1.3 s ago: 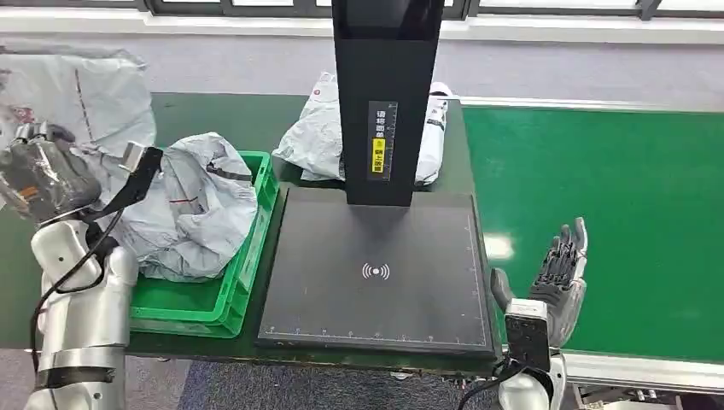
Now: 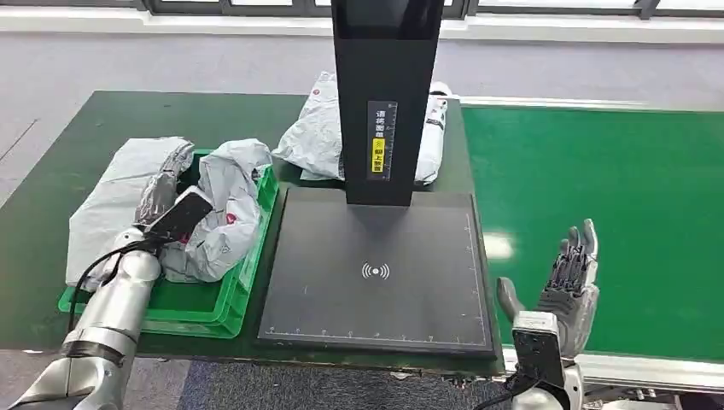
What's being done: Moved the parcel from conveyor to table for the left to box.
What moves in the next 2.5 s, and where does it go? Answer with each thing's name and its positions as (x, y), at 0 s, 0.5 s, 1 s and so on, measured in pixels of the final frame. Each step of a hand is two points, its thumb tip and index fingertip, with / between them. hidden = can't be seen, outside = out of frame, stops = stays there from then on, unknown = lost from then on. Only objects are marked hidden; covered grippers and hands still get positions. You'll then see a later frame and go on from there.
flat white plastic parcel: (129, 212) (134, 212) (142, 218) (148, 225) stops
left robot hand: (195, 189)/(188, 147) (189, 179)/(130, 111) (169, 147)/(81, 93) (159, 136)/(68, 88) (159, 137)/(73, 88) (158, 138)/(76, 87)
right robot hand: (502, 280)/(589, 221) (507, 276)/(596, 218) (504, 264)/(594, 207) (496, 259)/(583, 200) (491, 262)/(576, 202) (489, 264)/(572, 203)

